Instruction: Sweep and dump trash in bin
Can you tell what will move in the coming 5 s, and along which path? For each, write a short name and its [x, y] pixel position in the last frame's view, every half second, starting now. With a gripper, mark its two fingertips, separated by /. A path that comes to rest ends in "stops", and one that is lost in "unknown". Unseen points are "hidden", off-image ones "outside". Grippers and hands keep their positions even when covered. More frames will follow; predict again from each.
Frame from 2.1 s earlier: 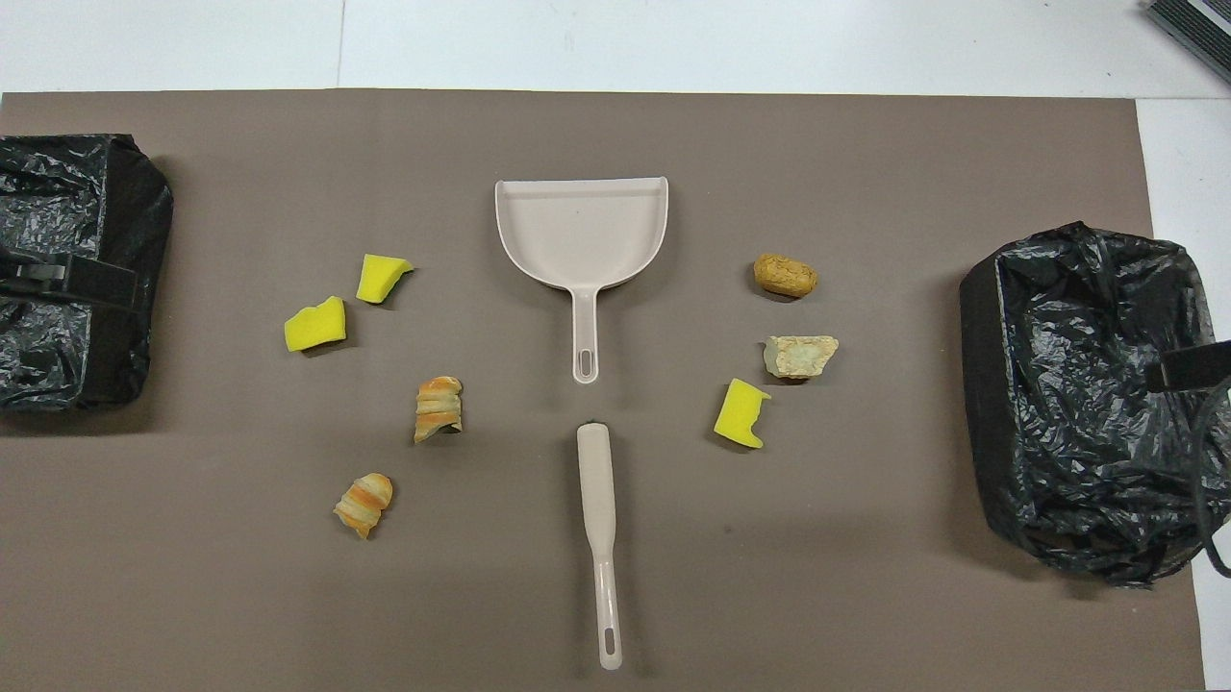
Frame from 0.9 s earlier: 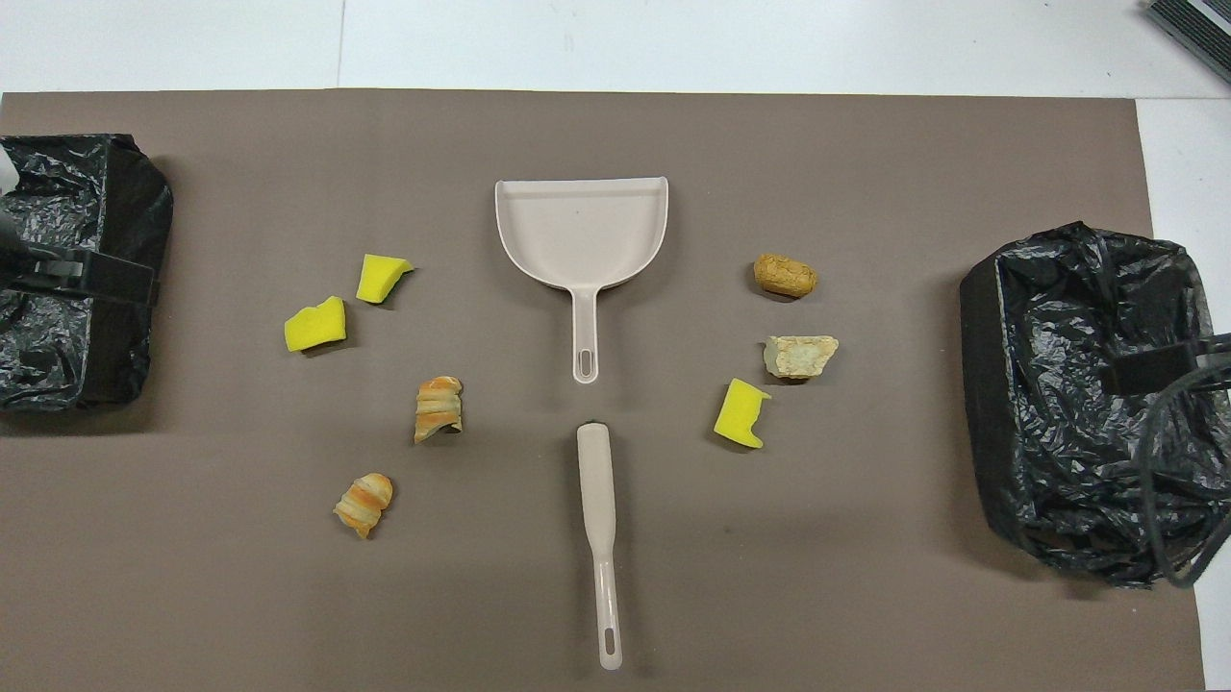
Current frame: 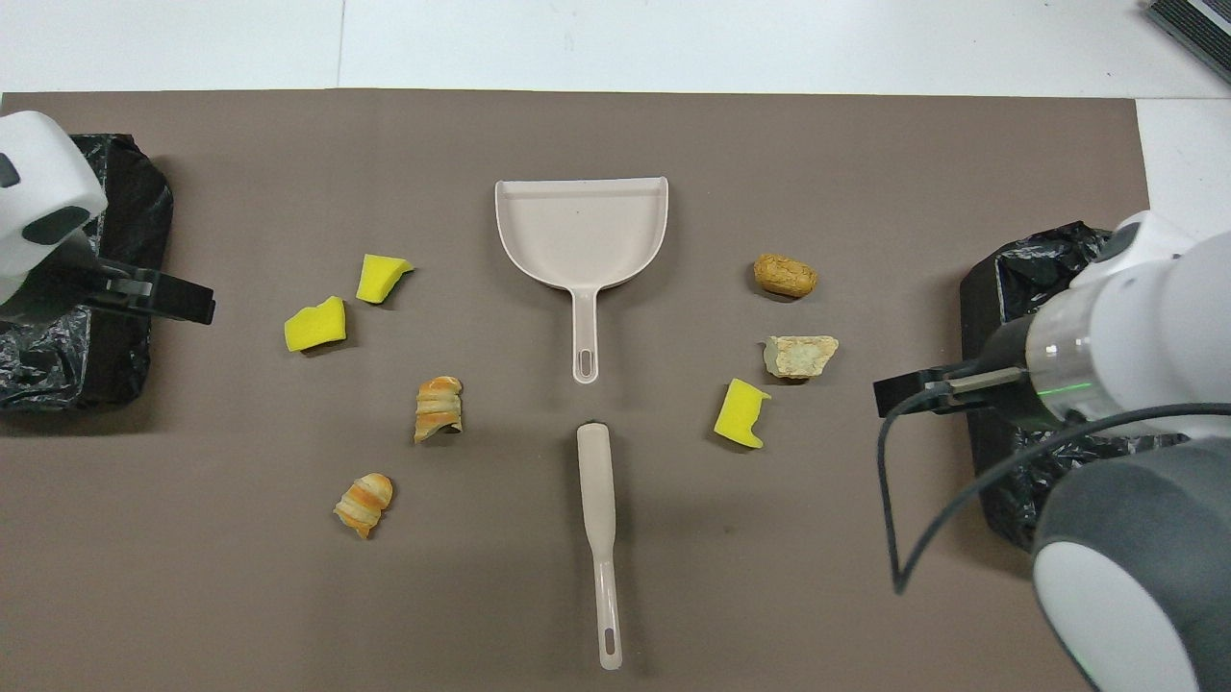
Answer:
beige hand brush: [600, 538] [600, 538] [600, 538] [600, 538] [600, 538] [600, 538] [600, 538] [600, 538] [566, 538] [465, 494] [330, 390]
robot's left gripper: [204, 310]/[102, 294] [356, 397]/[267, 379] [482, 516]/[398, 497] [574, 580]/[493, 563] [631, 584]/[556, 574] [632, 582]/[570, 574] [631, 598]/[591, 591] [613, 600]/[592, 596] [588, 615]/[567, 610] [444, 543]/[423, 533] [289, 448]/[270, 433]
robot's right gripper: [977, 386]/[880, 399] [813, 351]/[727, 346] [727, 328]/[648, 309] [696, 310]/[620, 288] [655, 311]/[582, 291] [624, 334]/[552, 325] [618, 343]/[548, 340] [617, 343]/[547, 341] [615, 341]/[553, 341] [601, 340]/[565, 340] [598, 335]/[567, 335]

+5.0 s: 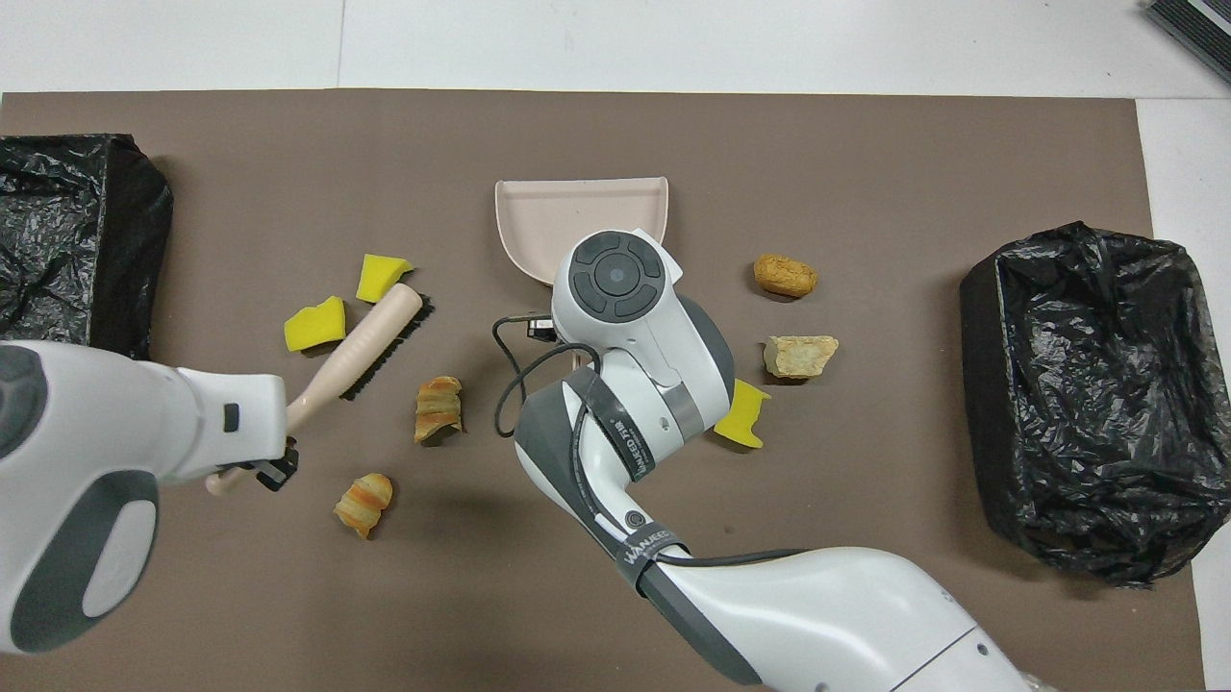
beige dustpan: [583, 246] [589, 244] [603, 259] [617, 298] [625, 337] [624, 358] [621, 365] stops
beige hand brush: [323, 384] [258, 277] [264, 257] [292, 316] [308, 385] [289, 438] [261, 497] [285, 533] [365, 509] [440, 484] [502, 474]
yellow sponge wedge: [385, 277] [385, 277] [386, 281] [402, 326] [420, 389] [419, 406] [415, 400] [415, 400] [424, 392] [464, 364] [495, 347]
yellow sponge chunk: [315, 325] [315, 325] [315, 325] [317, 364] [327, 429] [337, 456] [337, 456] [337, 456] [383, 429] [455, 405] [526, 381]
small striped croissant: [439, 408] [439, 408] [439, 408] [441, 413] [451, 436] [460, 457] [460, 457] [460, 457] [461, 456] [517, 444] [582, 426]
small striped croissant: [364, 504] [364, 504] [364, 504] [364, 504] [364, 504] [364, 504] [364, 504] [364, 504] [410, 489] [479, 464] [543, 446]
robot's left gripper: [281, 441]/[263, 425] [190, 313]/[178, 294] [203, 270]/[196, 250] [240, 337]/[235, 318] [267, 440]/[262, 421] [239, 476]/[224, 460] [245, 579]/[218, 581] [298, 597]/[275, 607] [399, 554]/[379, 564] [472, 530]/[452, 538] [533, 527]/[513, 534]
robot's right gripper: [598, 335]/[568, 335] [600, 335]/[577, 335] [676, 331]/[651, 339] [716, 343]/[704, 365] [742, 336]/[740, 360] [729, 345]/[729, 369] [733, 345]/[733, 370] [732, 348]/[732, 372] [725, 355]/[726, 379] stops

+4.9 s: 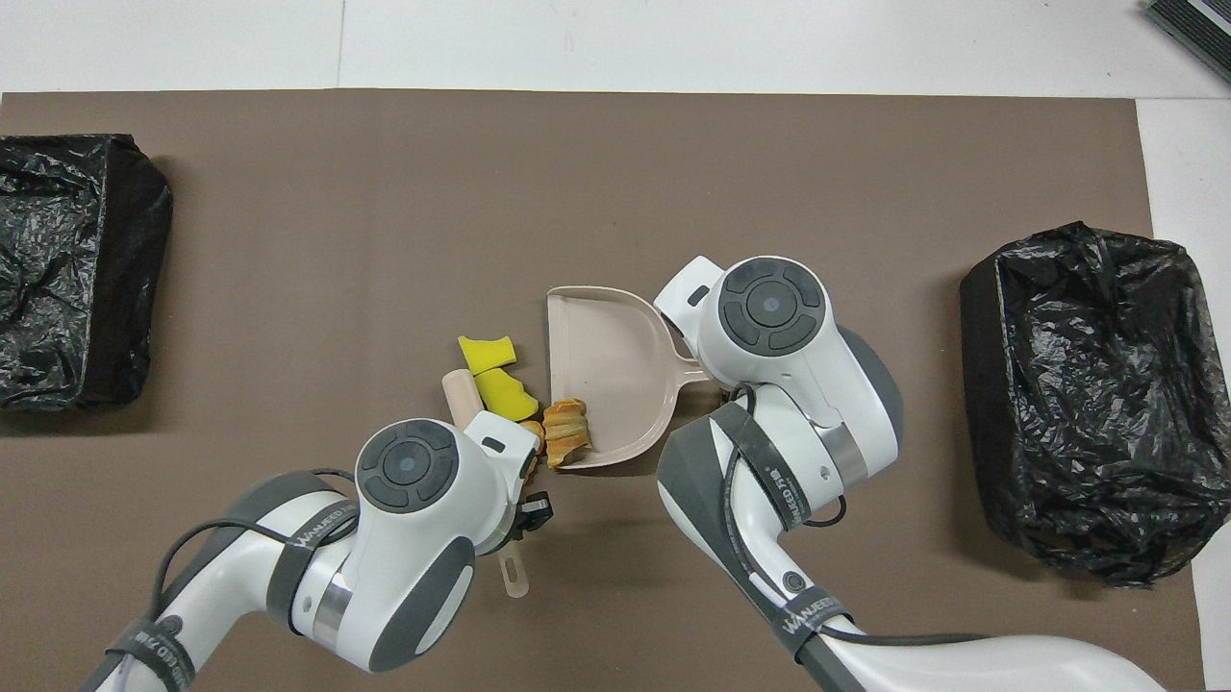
beige dustpan: [619, 375] [623, 375] [629, 377] [629, 377] [629, 377] [630, 377] [635, 374] [658, 361] [726, 338] [853, 310] [995, 316]
beige hand brush: [485, 479] [555, 458] [572, 425] [479, 364] [517, 391] [572, 410] [539, 401] [477, 427] [487, 506] [554, 585] [574, 602]
yellow sponge wedge: [487, 354] [522, 328] [527, 329] [529, 329] [589, 372] [637, 408] [641, 426] [658, 420] [723, 400] [846, 379] [986, 391]
yellow sponge chunk: [506, 394] [588, 340] [616, 329] [617, 329] [624, 337] [632, 340] [623, 335] [637, 320] [705, 294] [835, 263] [976, 268]
small striped croissant: [566, 431] [631, 414] [649, 392] [650, 390] [652, 392] [652, 391] [656, 389] [678, 378] [743, 358] [867, 336] [1004, 345]
small striped croissant: [523, 450] [603, 435] [617, 424] [607, 423] [604, 427] hidden [614, 425] [631, 414] [691, 394] [806, 371] [940, 380]
robot's left gripper: [515, 528]/[495, 535] [583, 512]/[562, 516] [603, 481]/[581, 486] [474, 407]/[453, 408] [506, 447]/[486, 442] [588, 492]/[567, 487] [539, 456]/[516, 454] [460, 484]/[435, 484] [497, 586]/[473, 588] [572, 661]/[549, 662] [591, 679]/[568, 680]
robot's right gripper: [726, 356]/[727, 380] [729, 356]/[730, 380] [736, 360]/[736, 384] [736, 361]/[737, 385] [736, 361]/[737, 385] [739, 361]/[739, 385] [743, 360]/[743, 384] [764, 349]/[764, 373] [827, 333]/[826, 358] [991, 317]/[989, 344] [1156, 328]/[1152, 358]

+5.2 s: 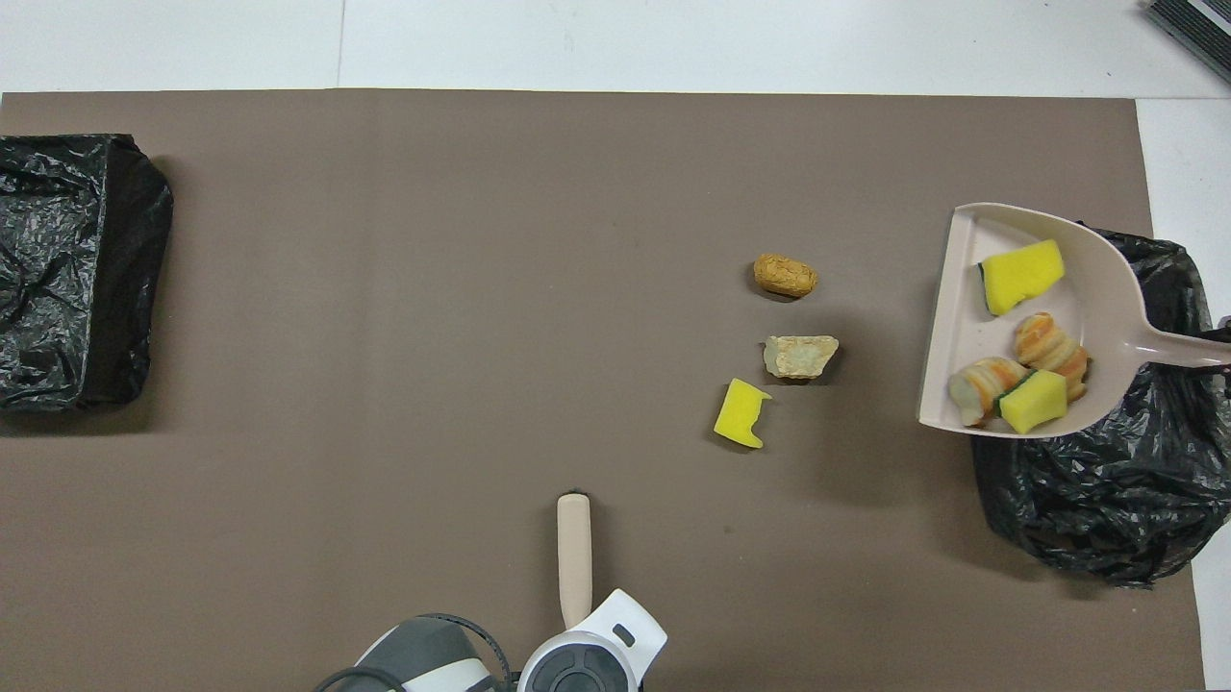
beige dustpan: [1043, 323] [1142, 374] [1214, 391] [1201, 390] [1222, 358] [1098, 258] [945, 234] [791, 261] [640, 297] [567, 336] [567, 335]
yellow sponge wedge: [1033, 400] [1134, 447] [1178, 465] [1053, 463] [1046, 461] [1046, 461] [1046, 461] hidden [1046, 461] stops
yellow sponge chunk: [1021, 275] [1104, 328] [1151, 351] [1066, 378] [1087, 377] [1087, 377] [1087, 377] hidden [1087, 377] stops
small striped croissant: [1050, 352] [1147, 394] [1197, 410] [1122, 434] [1085, 452] [1085, 452] [1085, 452] hidden [1085, 452] stops
small striped croissant: [985, 388] [1084, 434] [1132, 447] [1050, 460] [1058, 463] [1058, 463] [1058, 463] hidden [1058, 463] stops
robot's left gripper: [589, 679]/[568, 680] [591, 677]/[555, 678] [601, 629]/[525, 632] [518, 471]/[434, 471] [273, 338]/[170, 323] [120, 289]/[6, 275] [116, 287]/[4, 274] [120, 292]/[9, 278] [121, 298]/[10, 285] stops
robot's right gripper: [1197, 339]/[1195, 369] outside outside outside outside outside [1050, 332]/[1022, 350] [817, 370]/[788, 374] [638, 411]/[612, 411] [570, 438]/[546, 436] [583, 440]/[543, 438]

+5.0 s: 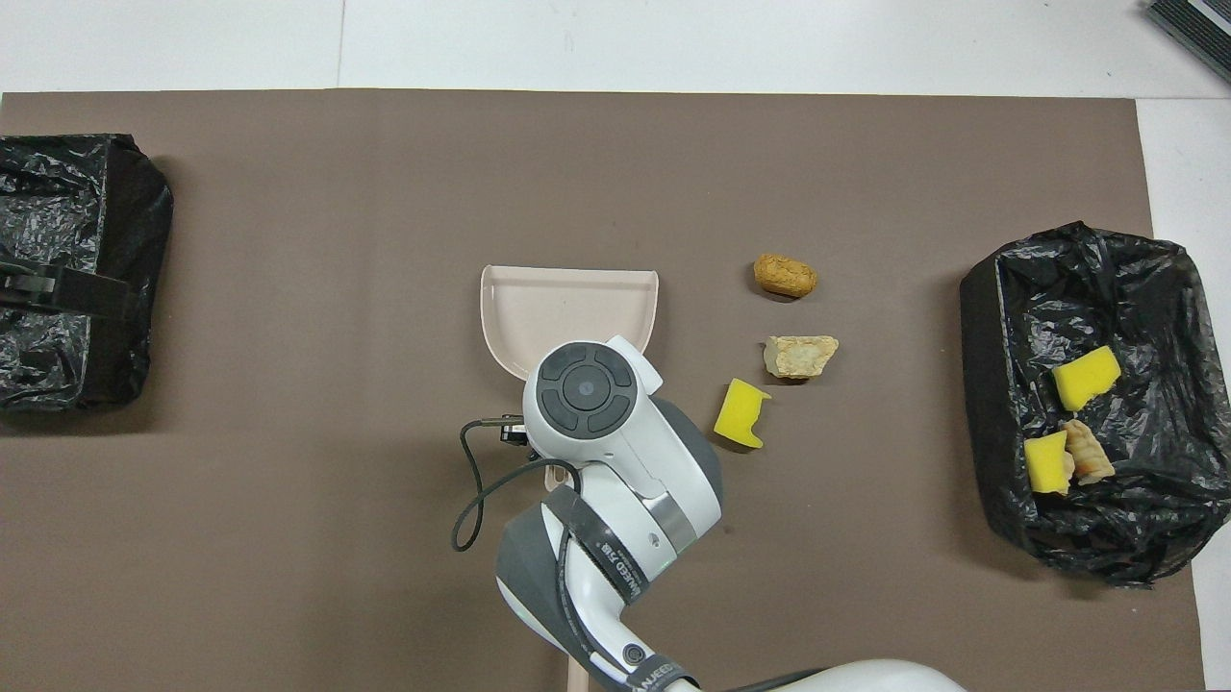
beige dustpan: [567, 334] [567, 334] [567, 334] [567, 334] [567, 334] [567, 334] [567, 334] [570, 332] [565, 318] [535, 312] [517, 343]
beige hand brush: [581, 607] [581, 607] [581, 607] [581, 607] [581, 607] [581, 607] [582, 604] [629, 586] [734, 527] [851, 433] [914, 377]
robot's left gripper: [117, 303]/[6, 291] [114, 303]/[3, 291] [124, 299]/[13, 285] [257, 282]/[153, 262] [467, 301]/[378, 284] [582, 372]/[506, 355] [577, 406]/[508, 390] [579, 412]/[529, 399] [559, 402]/[536, 393] [470, 375]/[453, 356] [424, 373]/[417, 347]
robot's right gripper: [585, 440]/[542, 439] [635, 467]/[553, 465] [705, 552]/[612, 549] [645, 666]/[558, 666] [603, 684]/[528, 682] [600, 684]/[534, 682] [580, 680]/[559, 679] [624, 671]/[601, 670] [763, 616]/[739, 619] [900, 484]/[880, 494] [973, 413]/[952, 424]

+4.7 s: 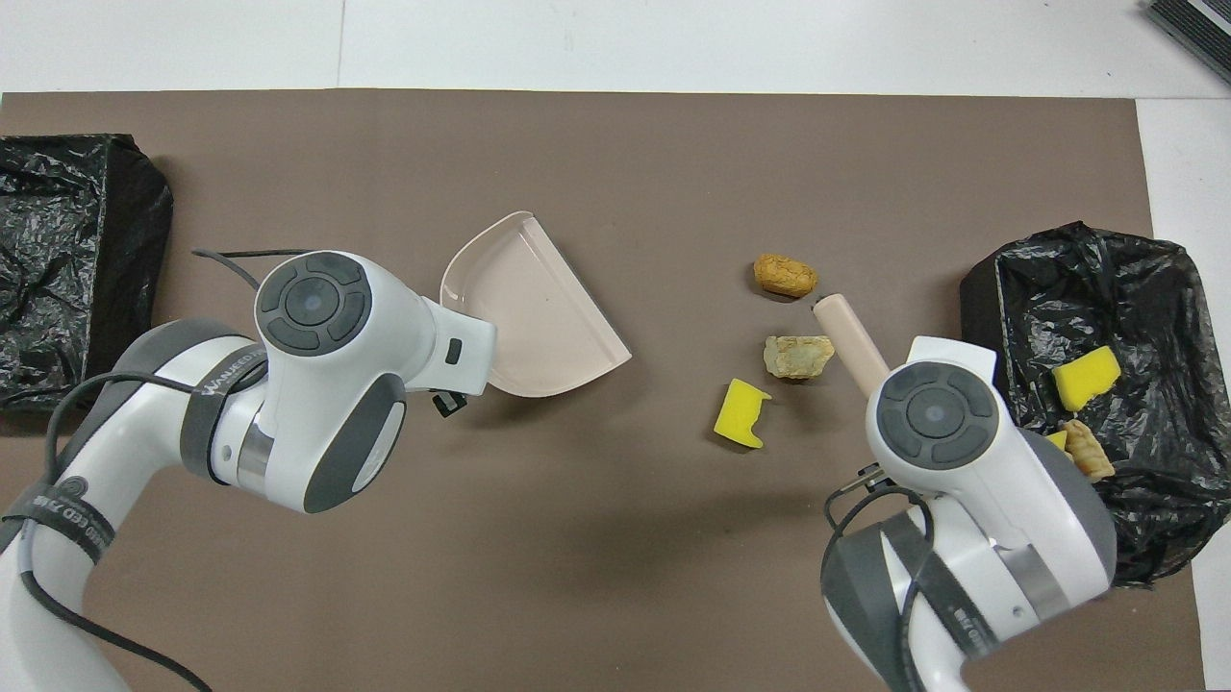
beige dustpan: [521, 317] [516, 354] [527, 378] [537, 396] [537, 396] [535, 396] [530, 398] [526, 396] stops
beige hand brush: [887, 402] [926, 366] [884, 401] [841, 437] [808, 469] [721, 495] [635, 504] [629, 480] [757, 403] [840, 356] [869, 323]
notched yellow sponge piece: [741, 413] [741, 413] [738, 413] [732, 416] [714, 429] [659, 451] [611, 462] [585, 443] [608, 417] stops
pale bread chunk: [800, 356] [800, 356] [778, 362] [754, 368] [729, 373] [676, 367] [662, 370] stops
robot's left gripper: [448, 372]/[434, 350] [424, 380]/[419, 355] [448, 413]/[446, 387] [447, 414]/[445, 388] [447, 414]/[445, 389] [445, 415]/[443, 389] [442, 417]/[440, 392] [437, 418]/[435, 392] stops
robot's right gripper: [932, 455]/[911, 465] [970, 413]/[950, 424] [928, 447]/[908, 456] [866, 480]/[848, 489] [835, 520]/[815, 525] [747, 548]/[729, 552] [643, 575]/[623, 577] [637, 549]/[615, 551] [771, 468]/[749, 473] [883, 403]/[863, 411] [919, 354]/[901, 366]

